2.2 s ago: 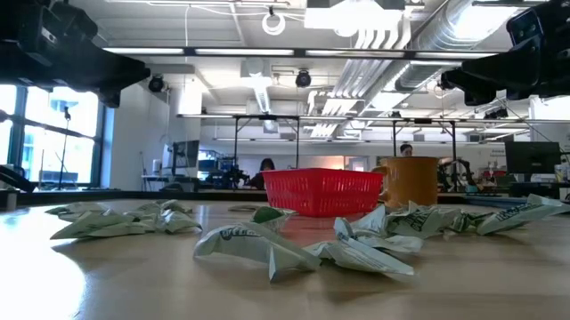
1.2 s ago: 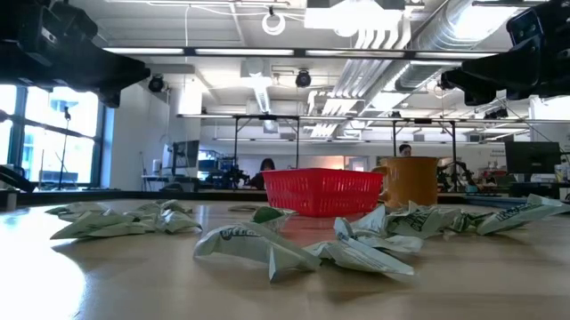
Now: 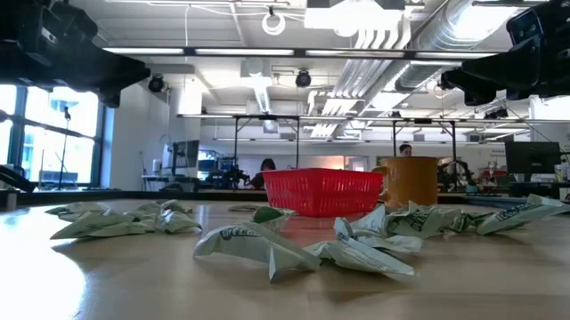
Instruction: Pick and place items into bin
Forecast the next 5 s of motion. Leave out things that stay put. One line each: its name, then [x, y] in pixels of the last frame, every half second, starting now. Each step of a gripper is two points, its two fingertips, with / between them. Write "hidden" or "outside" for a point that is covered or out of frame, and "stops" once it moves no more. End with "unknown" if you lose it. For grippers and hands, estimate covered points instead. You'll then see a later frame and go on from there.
robot's left gripper: [151, 74]/[144, 65] [151, 74]/[143, 65] [151, 74]/[143, 65] [151, 74]/[143, 65] [151, 74]/[143, 65] [151, 71]/[144, 62] [152, 35]/[147, 18] outside [44, 89]/[37, 78] outside outside
robot's right gripper: [462, 68]/[444, 77] [462, 68]/[445, 77] [462, 69]/[444, 77] [462, 69]/[444, 77] [462, 69]/[444, 77] [461, 69]/[444, 77] outside/[456, 6] outside/[449, 17] [410, 49]/[417, 66] [402, 62]/[408, 79] [404, 72]/[412, 86]

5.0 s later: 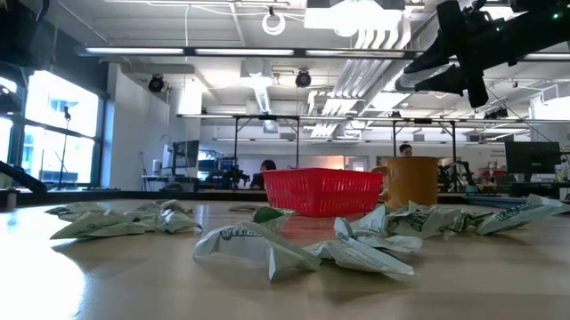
crumpled paper bill: [78, 210] [78, 210] [78, 210] [78, 210] [78, 210] [78, 210] [78, 210] [78, 210] [133, 173] [188, 136] [243, 100]
robot's left gripper: outside outside outside outside [225, 104]/[225, 101] [313, 157]/[315, 155] [228, 158]/[231, 155] [118, 155]/[134, 149] [58, 191]/[92, 189] [77, 211]/[86, 212] [248, 108]/[250, 106]
robot's right gripper: [404, 72]/[412, 86] [404, 73]/[413, 87] [402, 78]/[411, 92] [398, 59]/[404, 78] [390, 44]/[393, 68] [389, 51]/[392, 74] [390, 63]/[395, 84] [394, 107]/[401, 128] [414, 148]/[424, 166] stops

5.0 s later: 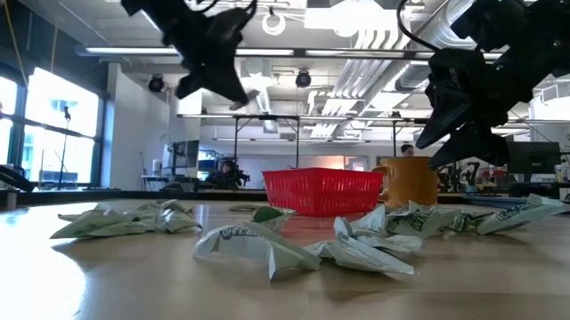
flattened paper bill: [247, 208] [247, 208] [247, 208] [247, 208] [247, 208] [247, 208] [247, 208] [247, 208] [247, 208] [251, 208] [259, 208]
robot's left gripper: [248, 108]/[250, 106] [295, 155]/[309, 144] [234, 89]/[244, 73] [186, 88]/[199, 72] [177, 90]/[189, 77] [171, 93]/[180, 82] [160, 97]/[167, 87] [193, 131]/[197, 117] [232, 200]/[233, 201] [247, 208]/[248, 206] [253, 214]/[254, 214]
robot's right gripper: [417, 147]/[427, 165] [434, 148]/[442, 168] [420, 146]/[426, 162] [409, 192]/[415, 195] [407, 217]/[416, 217] [398, 199]/[399, 199] [325, 119]/[326, 120] [303, 158]/[319, 170] [359, 100]/[379, 107] [367, 106]/[387, 111] [368, 107]/[388, 112]

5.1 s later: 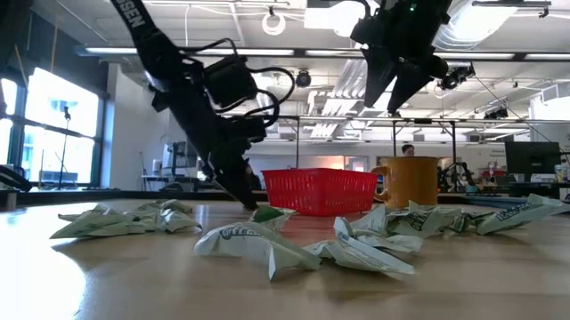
flattened paper bill: [261, 208] [263, 125] [289, 94] hidden hidden hidden hidden hidden hidden hidden hidden
crumpled paper bill: [417, 212] [417, 212] [417, 212] [417, 212] [417, 212] [417, 212] [416, 211] [397, 189] [338, 107] hidden hidden
robot's left gripper: [250, 213]/[250, 213] [263, 126]/[264, 125] [283, 97]/[284, 96] [307, 149]/[313, 142] [217, 140]/[219, 136] [179, 120]/[183, 118] [169, 129]/[173, 128] [170, 128]/[173, 128] [164, 143]/[167, 145] [149, 159]/[160, 157] [163, 186]/[172, 186]
robot's right gripper: [368, 106]/[388, 112] [368, 107]/[387, 110] [366, 110]/[386, 112] [380, 108]/[394, 114] [428, 163]/[431, 168] [426, 197]/[411, 192] [435, 222]/[419, 218] [423, 202]/[423, 202] [338, 116]/[338, 116] [330, 140]/[341, 148] [359, 142]/[372, 146]

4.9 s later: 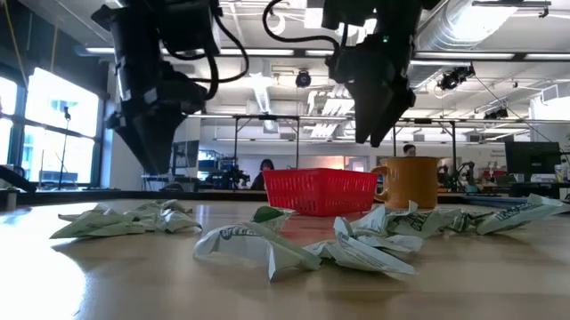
crumpled paper bill: [166, 208] [164, 208] [210, 194] [256, 179] [293, 168] stops
crumpled paper bill: [452, 220] [452, 220] [452, 220] [452, 220] [452, 220] [452, 220] [450, 215] [432, 198] [390, 206] stops
robot's left gripper: [155, 177]/[167, 176] [164, 216]/[168, 220] [201, 171]/[202, 171] [313, 126]/[315, 122] [275, 141]/[280, 133] [188, 130]/[191, 126] [141, 135]/[145, 132] [97, 159]/[100, 156] [114, 165]/[126, 154] [128, 206]/[154, 193] [176, 216]/[185, 215]
robot's right gripper: [359, 143]/[373, 146] [361, 142]/[373, 146] [360, 142]/[373, 146] [440, 108]/[449, 106] [477, 126]/[472, 134] [471, 205]/[452, 199] [454, 231]/[441, 228] [398, 159]/[398, 160] [335, 155]/[342, 160] [372, 148]/[390, 153] [390, 145]/[406, 147]

